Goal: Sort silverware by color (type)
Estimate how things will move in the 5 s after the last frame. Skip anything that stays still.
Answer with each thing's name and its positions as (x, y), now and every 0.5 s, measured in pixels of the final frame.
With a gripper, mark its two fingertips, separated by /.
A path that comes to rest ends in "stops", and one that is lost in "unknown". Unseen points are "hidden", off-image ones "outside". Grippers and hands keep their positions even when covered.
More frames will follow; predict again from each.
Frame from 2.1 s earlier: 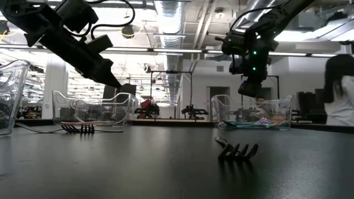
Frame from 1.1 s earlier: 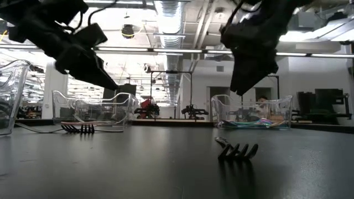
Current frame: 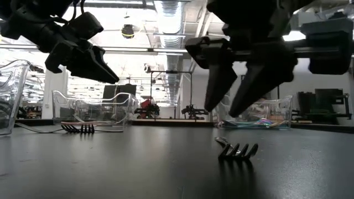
dark metal fork: (233, 149) (233, 149) (221, 128) (209, 108) (193, 87) (174, 70) (165, 71) (154, 79) (142, 92) (93, 127) (90, 126)
left gripper: (116, 83)/(119, 80) (116, 83)/(119, 80) (120, 77)/(122, 75) (123, 72)/(125, 70) (132, 65)/(133, 62) (148, 59)/(150, 53) (163, 65)/(165, 58) (163, 68)/(165, 62) (152, 69)/(154, 66) (101, 35)/(103, 33) (95, 91)/(97, 89)
right gripper: (207, 111)/(232, 117) (213, 145)/(242, 150) (206, 125)/(225, 129) (199, 106)/(208, 108) (187, 84)/(189, 86) (169, 65)/(170, 67) (162, 67)/(163, 69) (159, 68)/(160, 70) (158, 67)/(159, 70) (157, 69)/(159, 74) (155, 79)/(158, 83)

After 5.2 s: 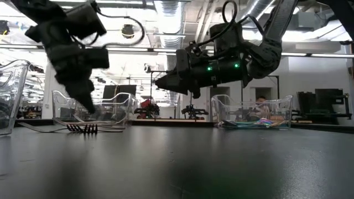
dark metal fork: (88, 125) (88, 126) (88, 126) (89, 126) (81, 112) (72, 93) (56, 77) (55, 80) (55, 90) (30, 76) (6, 70)
dark metal fork: (69, 129) (72, 129) (78, 128) (84, 127) (78, 112) (70, 93) (54, 77) (53, 80) (54, 90) (28, 75) (5, 70)
dark metal fork: (90, 129) (92, 129) (96, 129) (101, 129) stops
left gripper: (92, 113)/(95, 111) (88, 125)/(91, 124) (87, 132)/(91, 131) (92, 131)/(95, 130) (82, 114)/(85, 113) (69, 93)/(72, 92) (59, 80)/(63, 78) (59, 83)/(63, 81) (58, 91)/(62, 90) (29, 76)/(33, 75) (3, 59)/(4, 54)
right gripper: (155, 82)/(158, 87) (157, 85)/(160, 90) (159, 88)/(162, 93) (160, 89)/(163, 93) (160, 90)/(163, 93) (159, 90)/(163, 93) (159, 90)/(162, 93) (156, 88)/(160, 92) (155, 87)/(158, 91) (156, 88)/(159, 92) (160, 89)/(163, 93)

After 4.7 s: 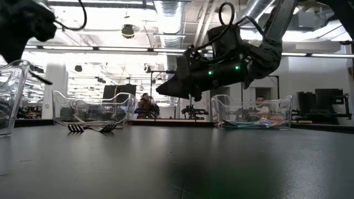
dark metal fork: (17, 67) (3, 71) hidden (22, 23) hidden hidden (11, 115) (12, 116) (4, 117) stops
dark metal fork: (14, 67) (2, 71) hidden hidden hidden hidden (10, 120) (11, 120) (3, 121) stops
clear plastic bin: (10, 98) (8, 93) (1, 75) (1, 75) (1, 75) (9, 85) (22, 102) (23, 102) (12, 101) stops
left gripper: (12, 67)/(16, 66) (0, 56)/(0, 50) outside outside outside outside (41, 63)/(47, 56) (52, 62)/(59, 55) (65, 58)/(71, 53) (65, 56)/(72, 52) (68, 54)/(75, 51)
right gripper: (156, 90)/(159, 93) (159, 85)/(162, 89) (151, 68)/(152, 73) (152, 71)/(153, 77) (152, 72)/(154, 77) (143, 75)/(146, 80) (115, 83)/(120, 88) (81, 90)/(85, 95) (29, 81)/(36, 90) (69, 97)/(77, 102) (88, 119)/(97, 122)

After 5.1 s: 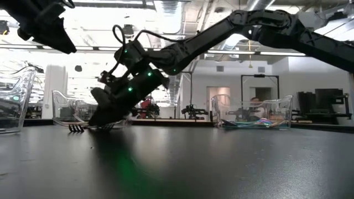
dark metal fork: (92, 128) (91, 128) (114, 128) (135, 129) (134, 129) (145, 105) (143, 92) (134, 72) (133, 53) stops
dark metal fork: (86, 128) (87, 128) (105, 128) (123, 128) (123, 128) (112, 129) stops
dark metal fork: (101, 129) (100, 129) (105, 129) (123, 130) stops
left gripper: (69, 54)/(76, 51) (68, 56)/(76, 54) (67, 57)/(76, 54) (67, 59)/(75, 56) (74, 67)/(80, 63) (86, 62)/(92, 56) (90, 67)/(97, 64) (116, 71)/(122, 65) (127, 58)/(130, 51) (129, 53)/(131, 46) (132, 50)/(133, 43)
right gripper: (88, 124)/(99, 127) (96, 128)/(101, 131) (121, 127)/(124, 128) (132, 130)/(135, 130) (131, 130)/(135, 131) (143, 105)/(146, 106) (142, 91)/(144, 93) (131, 69)/(132, 71) (131, 52)/(132, 55) (132, 53)/(133, 56) (133, 55)/(134, 58)

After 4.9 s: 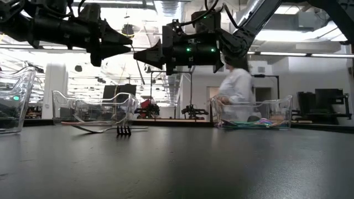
dark metal fork: (134, 55) (134, 56) (130, 56) (120, 55) hidden hidden hidden hidden hidden hidden hidden
dark metal fork: (109, 129) (109, 129) (109, 129) (109, 129) (109, 129) (109, 129) (109, 129) (109, 129) (114, 127) (126, 123) (138, 118)
dark metal fork: (124, 130) (124, 130) (124, 130) (124, 130) (124, 130) (124, 130) (124, 130) (124, 130) (126, 131) (131, 131) (136, 131)
clear plastic bin: (11, 101) (11, 101) (11, 101) (11, 101) (9, 99) (7, 98) stops
left gripper: (131, 50)/(132, 42) (135, 52)/(137, 47) (136, 57)/(138, 53) (131, 65)/(132, 62) outside outside outside outside outside outside (77, 60)/(81, 53)
right gripper: (133, 55)/(134, 57) (133, 56)/(134, 59) (132, 57)/(134, 61) (132, 59)/(134, 64) (132, 63)/(135, 68) (133, 67)/(136, 73) (132, 73)/(136, 79) (124, 89)/(129, 94) (123, 101)/(128, 106) (130, 108)/(136, 111) (138, 114)/(143, 117)

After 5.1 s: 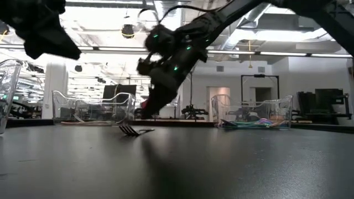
dark metal fork: (141, 117) (140, 92) (140, 67) (140, 47) (145, 47) (147, 44) (147, 40) (146, 39) (144, 48) (144, 45) (142, 43)
left gripper: (77, 60)/(81, 53) (95, 55)/(99, 48) (113, 51)/(116, 43) (129, 48)/(132, 40) (138, 52)/(143, 44) (141, 49)/(145, 41) (142, 43)/(145, 36) (142, 38)/(145, 30) (142, 33)/(145, 21) (146, 38)/(148, 28) (150, 34)/(150, 27)
right gripper: (140, 116)/(144, 118) (138, 89)/(141, 92) (136, 63)/(138, 66) (136, 43)/(137, 46) (141, 44)/(143, 46) (144, 40)/(145, 44) (144, 36)/(145, 39) (143, 33)/(144, 36) (142, 47)/(143, 50) (142, 45)/(143, 48) (140, 42)/(141, 45)

